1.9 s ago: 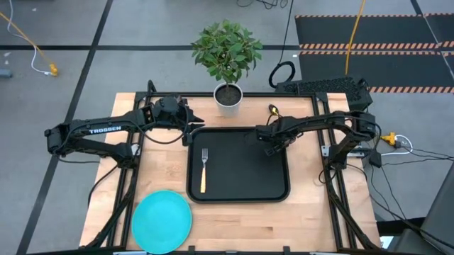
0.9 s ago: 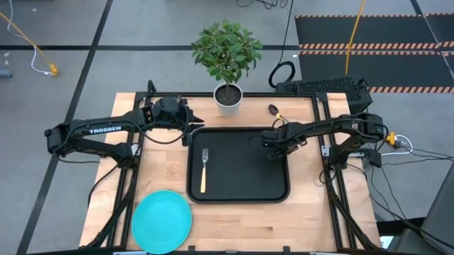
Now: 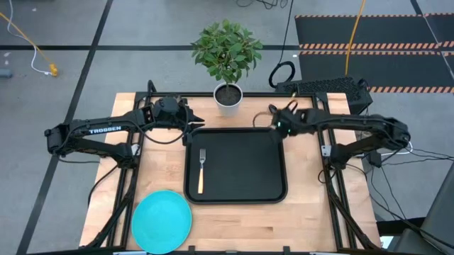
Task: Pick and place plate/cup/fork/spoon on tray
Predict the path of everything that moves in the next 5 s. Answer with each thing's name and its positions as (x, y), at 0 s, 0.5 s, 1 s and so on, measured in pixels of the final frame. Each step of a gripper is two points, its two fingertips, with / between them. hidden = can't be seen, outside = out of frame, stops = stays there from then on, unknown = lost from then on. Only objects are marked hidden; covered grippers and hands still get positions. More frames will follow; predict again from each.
spoon with blue handle: (285, 118) (285, 118) (285, 118) (287, 119) (292, 120) (277, 137) (258, 156) (250, 168) stops
robot's left gripper: (205, 121)/(205, 124) (205, 120)/(205, 123) (203, 119)/(204, 122) (203, 120)/(203, 123) (203, 120)/(203, 123) (202, 117)/(203, 121) (199, 117)/(200, 121) (198, 116)/(199, 119) (201, 120)/(202, 123) (216, 132)/(215, 136) (233, 147)/(232, 150)
robot's right gripper: (279, 130)/(285, 127) (281, 120)/(285, 116) (282, 124)/(285, 119) (283, 121)/(286, 118) (291, 120)/(291, 120) (279, 134)/(279, 134) (255, 156)/(255, 156) (249, 169)/(249, 169) (244, 164)/(248, 162) (256, 123)/(261, 119) (266, 106)/(271, 102)

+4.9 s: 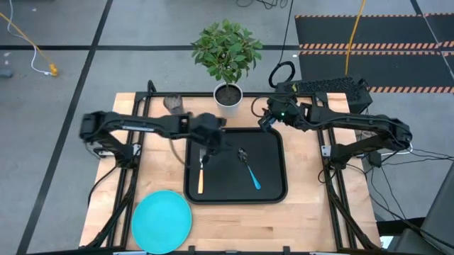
spoon with blue handle: (249, 169) (249, 169) (249, 169) (249, 169) (249, 169) (249, 169) (249, 169) (244, 169) (235, 169) (231, 171) (257, 176)
robot's left gripper: (232, 146)/(231, 150) (239, 155)/(236, 160) (244, 158)/(239, 164) (248, 165)/(242, 170) (254, 164)/(248, 169) (252, 165)/(248, 168) (247, 166)/(246, 166) (247, 164)/(246, 164) (230, 163)/(230, 163) (230, 164)/(229, 164) (255, 168)/(255, 168)
robot's right gripper: (263, 108)/(268, 103) (288, 99)/(295, 95) (292, 98)/(298, 95) (291, 99)/(297, 96) stops

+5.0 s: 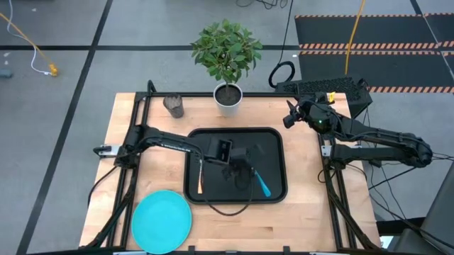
spoon with blue handle: (257, 176) (267, 170) (252, 168) (234, 169) (220, 173) (216, 173) (212, 173) stops
robot's left gripper: (255, 168)/(255, 168) (266, 164)/(266, 164) (255, 163)/(254, 163) (236, 162)/(236, 162) (214, 168)/(214, 168) (212, 167)/(211, 167) (212, 166)/(212, 166) (213, 164)/(211, 165) (215, 158)/(213, 158) (207, 159)/(206, 162) (179, 177)/(180, 179)

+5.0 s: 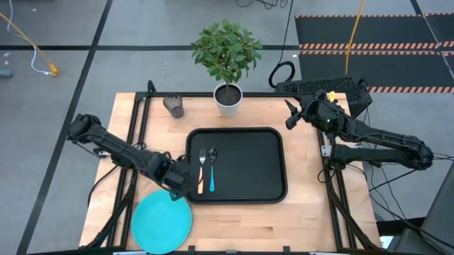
turquoise plate: (162, 222) (162, 222) (162, 222) (162, 222) (162, 223) (166, 228) (190, 228) (229, 186) (241, 164) (243, 152) (245, 145)
robot's left gripper: (179, 177)/(180, 179) (166, 188)/(166, 190) (167, 185)/(167, 189) (161, 187)/(160, 193) (165, 192)/(165, 195) (165, 199)/(165, 199) (183, 200)/(183, 200) (212, 166)/(212, 166) (218, 146)/(218, 146) (218, 136)/(218, 136) (220, 133)/(220, 133)
robot's right gripper: (286, 100)/(292, 95) (286, 103)/(291, 98) (286, 103)/(291, 99) (286, 102)/(291, 98) (286, 105)/(291, 101) (286, 105)/(291, 100) (286, 104)/(292, 100) (285, 106)/(290, 102) (275, 131)/(277, 127) (273, 137)/(274, 133) (272, 138)/(274, 133)

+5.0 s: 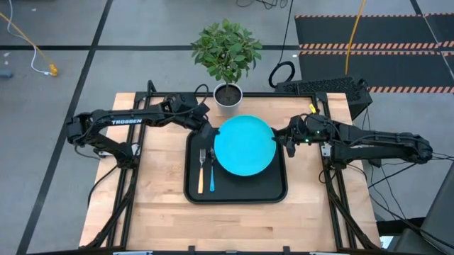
turquoise plate: (245, 145) (247, 146) (249, 142) (250, 151) (248, 160) (244, 165) stops
robot's left gripper: (220, 133)/(220, 133) (221, 133)/(221, 133) (222, 132)/(222, 133) (214, 123)/(214, 125) (212, 120)/(212, 123) (209, 118)/(209, 122) (200, 127)/(200, 131) stops
robot's right gripper: (272, 138)/(274, 133) (272, 137)/(274, 132) (271, 132)/(271, 132) (271, 137)/(271, 137) (265, 145)/(265, 145) (260, 150)/(260, 150) (257, 151)/(257, 151) (257, 151)/(257, 151) (256, 154)/(259, 151) (256, 156)/(259, 153) (263, 158)/(266, 155)

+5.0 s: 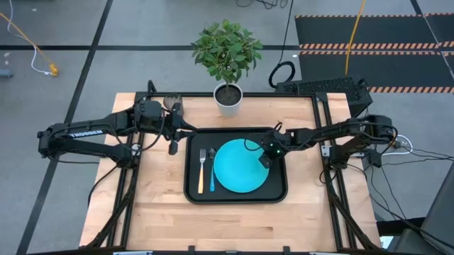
robot's left gripper: (198, 130)/(198, 133) (198, 130)/(198, 133) (189, 116)/(190, 119) (181, 107)/(183, 110) (172, 104)/(174, 106) (170, 109)/(172, 111) (173, 111)/(174, 114) (171, 108)/(175, 114) stops
robot's right gripper: (263, 158)/(266, 155) (263, 160)/(266, 156) (258, 146)/(261, 142) (261, 126)/(263, 122) (262, 120)/(264, 115) (261, 117)/(263, 111) (261, 106)/(265, 98) (267, 93)/(272, 85) (265, 92)/(270, 85) (264, 96)/(269, 89) (268, 90)/(273, 83)

